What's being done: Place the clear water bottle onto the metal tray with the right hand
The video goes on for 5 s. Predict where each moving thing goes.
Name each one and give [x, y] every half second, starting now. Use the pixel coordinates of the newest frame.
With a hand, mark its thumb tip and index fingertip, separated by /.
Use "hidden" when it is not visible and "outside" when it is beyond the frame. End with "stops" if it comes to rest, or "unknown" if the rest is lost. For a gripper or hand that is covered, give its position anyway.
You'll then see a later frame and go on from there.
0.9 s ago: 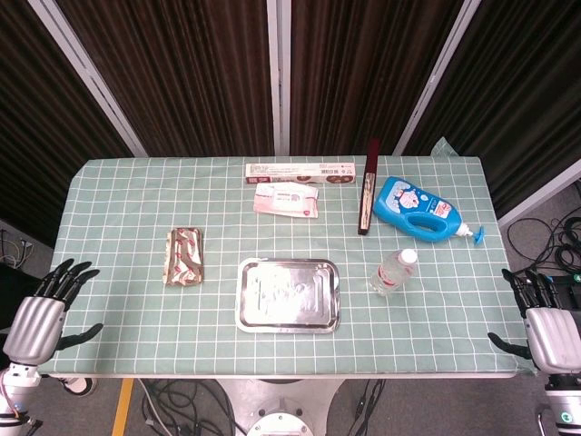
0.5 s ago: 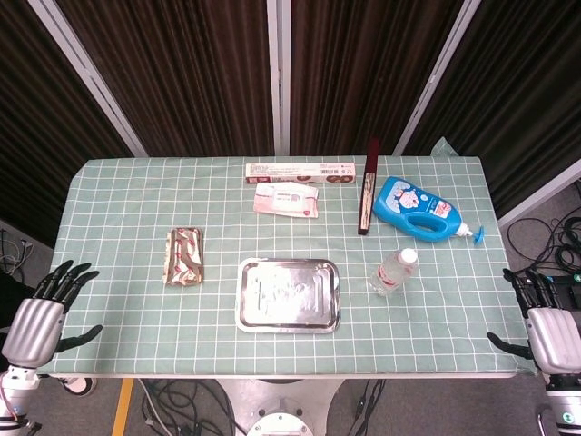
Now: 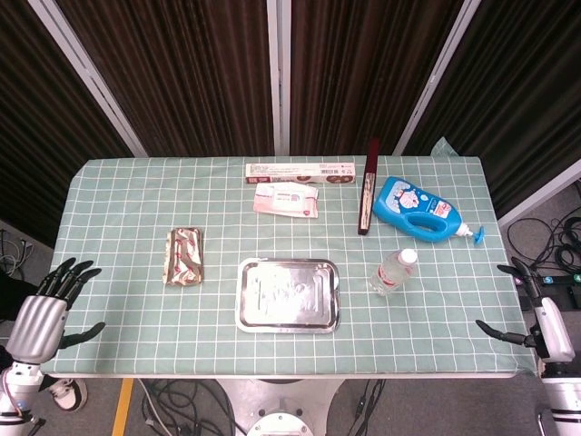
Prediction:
clear water bottle: [392, 272] [392, 272] [392, 272] [391, 272] [390, 269] [380, 258] [368, 247] [355, 242] [368, 246] [342, 244] [352, 241]
left robot hand: [104, 323]/[101, 270] [98, 322]/[94, 268] [94, 319]/[90, 265] stops
right robot hand: [477, 322]/[497, 266] [430, 298]/[442, 254] [397, 295]/[407, 251] [378, 291]/[382, 251] [370, 283]/[373, 259] [360, 270]/[362, 256] [347, 260]/[351, 246] [330, 257]/[333, 241] [346, 258]/[348, 243] [322, 258]/[326, 238] [330, 255]/[333, 239]

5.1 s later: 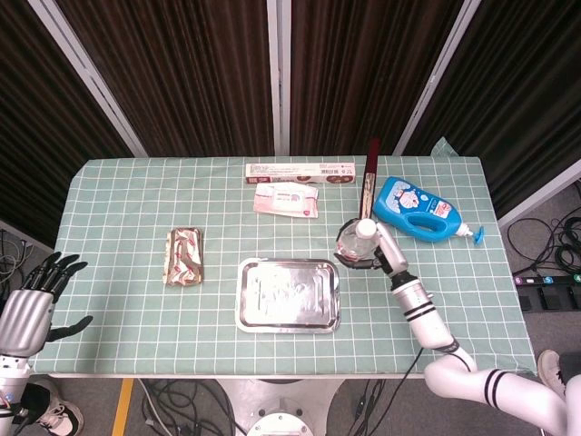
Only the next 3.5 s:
clear water bottle: [357, 240] [349, 245] [318, 269] [306, 282] [304, 287] stops
right robot hand: [334, 254]/[337, 240] [328, 260]/[330, 244] [300, 286]/[302, 266] [288, 302]/[289, 279] [288, 309]/[283, 279] [312, 309]/[302, 260] [388, 296]/[377, 238] [455, 282]/[444, 225]

